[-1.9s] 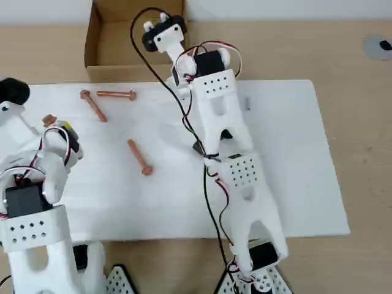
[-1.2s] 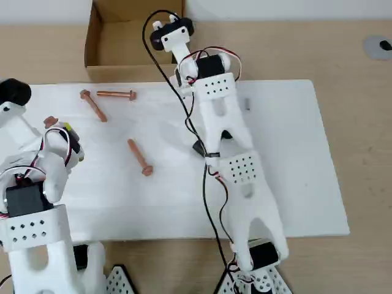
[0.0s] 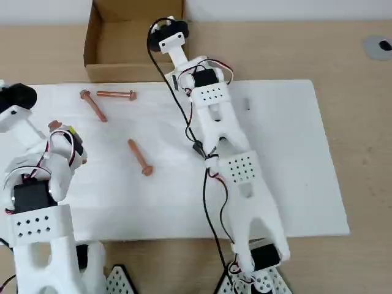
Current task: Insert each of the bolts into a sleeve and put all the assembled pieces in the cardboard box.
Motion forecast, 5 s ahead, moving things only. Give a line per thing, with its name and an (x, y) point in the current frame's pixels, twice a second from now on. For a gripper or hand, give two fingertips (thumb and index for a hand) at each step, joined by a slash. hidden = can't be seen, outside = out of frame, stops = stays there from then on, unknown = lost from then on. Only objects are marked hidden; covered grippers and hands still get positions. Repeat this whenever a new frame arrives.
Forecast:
copper bolt: (69, 143) (69, 143) (69, 143) (69, 143) (70, 145) (70, 145) (71, 146) (71, 148) (71, 148) (71, 150) (60, 138)
black sleeve: (203, 149) (203, 149) (203, 149) (203, 149) (203, 149) (203, 149) (203, 149) (203, 149) (203, 149) (202, 149) (202, 132)
black sleeve: hidden hidden hidden (255, 66) hidden (254, 52) (254, 59) (254, 67) (254, 77) stops
left gripper: (60, 134)/(69, 127) (61, 134)/(70, 127) (60, 133)/(70, 126) (60, 133)/(70, 126) (61, 135)/(71, 128) (61, 136)/(71, 128) (62, 137)/(72, 130) (62, 138)/(72, 131) (62, 138)/(72, 131) (64, 140)/(73, 134) (52, 127)/(62, 121)
right gripper: (190, 84)/(206, 78) (191, 84)/(207, 78) (202, 84)/(218, 78) (224, 84)/(241, 81) (226, 95)/(244, 92) (212, 127)/(232, 119) (202, 141)/(222, 131) (192, 155)/(211, 143) (195, 157)/(208, 145) (197, 154)/(207, 144) (198, 129)/(210, 120)

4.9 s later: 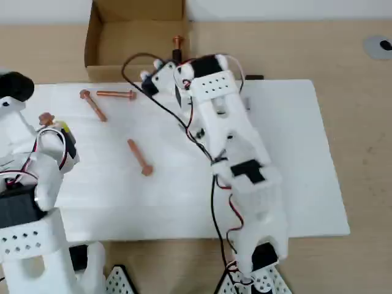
copper bolt: (60, 138) (62, 135) (96, 134) (120, 134) (121, 127) (130, 127) (145, 134) (139, 150) (140, 152) (144, 150) (144, 149)
black sleeve: (202, 132) hidden hidden hidden (176, 161) (155, 167) hidden (154, 173) stops
black sleeve: (254, 77) hidden hidden (254, 75) (255, 65) (202, 114) (208, 141) (213, 153) stops
left gripper: (52, 127)/(62, 121) (50, 124)/(62, 118) (83, 121)/(97, 117) (107, 120)/(122, 117) (107, 113)/(122, 110) (118, 116)/(133, 112) (135, 123)/(149, 119) (124, 139)/(141, 136) (125, 141)/(142, 138) (131, 139)/(147, 137) (130, 138)/(146, 136)
right gripper: (197, 137)/(208, 127) (206, 98)/(219, 91) (199, 124)/(212, 116) (186, 157)/(199, 149) (169, 162)/(183, 153) (148, 166)/(159, 156) (147, 171)/(157, 160) (146, 172)/(157, 162) (148, 173)/(157, 163) stops
human hand: outside outside outside (221, 57)/(238, 53) (246, 73)/(261, 60) (192, 121)/(211, 109) (198, 146)/(223, 133) (161, 153)/(193, 138) outside outside outside

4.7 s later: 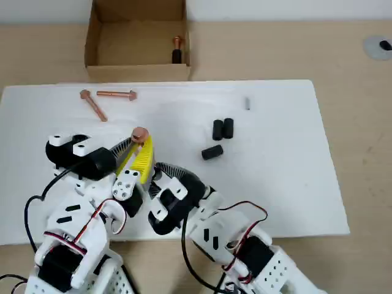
copper bolt: (146, 149) (142, 149) (138, 150) (137, 151) (145, 151) (147, 150) (147, 150) (147, 152) (149, 155) (149, 156) (152, 158)
left gripper: (134, 138)/(149, 136) (128, 139)/(144, 137) (123, 140)/(139, 138) (120, 141)/(137, 139) (129, 140)/(146, 138) (133, 138)/(149, 137) (132, 139)/(149, 137) (132, 141)/(149, 139) (134, 146)/(151, 144) (134, 147)/(152, 145) (137, 148)/(155, 146)

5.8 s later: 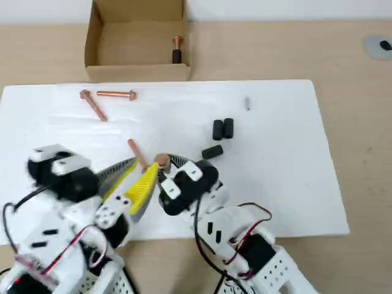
copper bolt: (167, 170) (181, 140) hidden hidden hidden hidden hidden (167, 55) stops
black sleeve: (167, 171) (181, 142) hidden hidden hidden hidden hidden (167, 61) stops
left gripper: (137, 159)/(157, 163) (75, 146)/(94, 140) (70, 143)/(88, 137) (68, 141)/(85, 135) (67, 140)/(84, 134) (67, 142)/(85, 136) (69, 119)/(83, 115) (66, 116)/(78, 111) (68, 102)/(81, 95) (74, 97)/(88, 89) (86, 104)/(97, 97)
right gripper: (158, 168)/(169, 154) (168, 132)/(182, 120) (152, 61)/(165, 53) (151, 35)/(164, 30) (158, 50)/(170, 46) (159, 59)/(175, 53) (156, 39)/(173, 34) (183, 12)/(202, 6) (192, 24)/(212, 18) (198, 31)/(219, 26) (202, 30)/(222, 25)

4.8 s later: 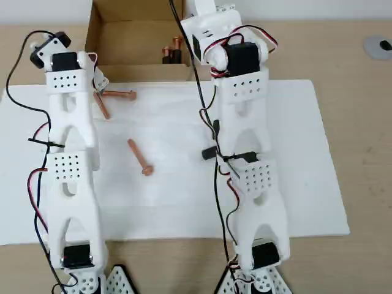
copper bolt: (99, 102) (98, 103) (97, 98) (96, 93) (92, 103) (85, 129) (79, 143) (74, 146) stops
left gripper: (83, 103)/(96, 94) (91, 105)/(97, 100) (90, 94)/(98, 89) (89, 82)/(99, 77) (88, 85)/(101, 80) (81, 116)/(95, 112) (74, 135)/(87, 131) (70, 137)/(82, 132) stops
right gripper: (198, 31)/(219, 26) (207, 29)/(227, 24) (218, 38)/(239, 35) (229, 48)/(251, 45) (236, 69)/(257, 67) (219, 110)/(240, 107) (203, 140)/(224, 135) (195, 152)/(216, 145) (200, 155)/(221, 147) (201, 154)/(221, 147) (204, 151)/(223, 147)

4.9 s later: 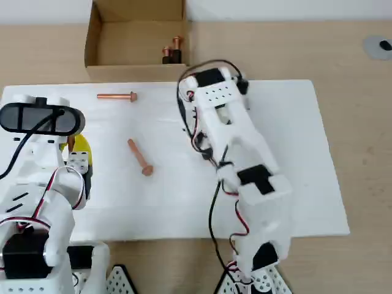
copper bolt: (71, 146) (72, 148) (73, 150) (63, 143) (39, 125) (64, 99) (74, 92) (91, 90) (120, 114) (117, 133) (123, 132)
black sleeve: (211, 153) (216, 160) (214, 158) (204, 125) (184, 43) hidden hidden hidden (161, 149) (161, 148) (154, 153)
left gripper: (67, 137)/(79, 133) (67, 140)/(80, 136) (68, 142)/(80, 138) (56, 135)/(69, 131) (27, 117)/(40, 110) (53, 88)/(68, 82) (62, 82)/(77, 76) (78, 84)/(93, 77) (108, 106)/(124, 103) (105, 125)/(121, 122) (109, 123)/(126, 119)
right gripper: (202, 150)/(221, 145) (214, 153)/(230, 158) (210, 152)/(223, 160) (199, 121)/(211, 127) (177, 45)/(191, 41) (163, 17)/(179, 9) (165, 43)/(181, 35) (172, 112)/(186, 104) (155, 144)/(169, 134) (150, 148)/(164, 136) (144, 156)/(157, 142)

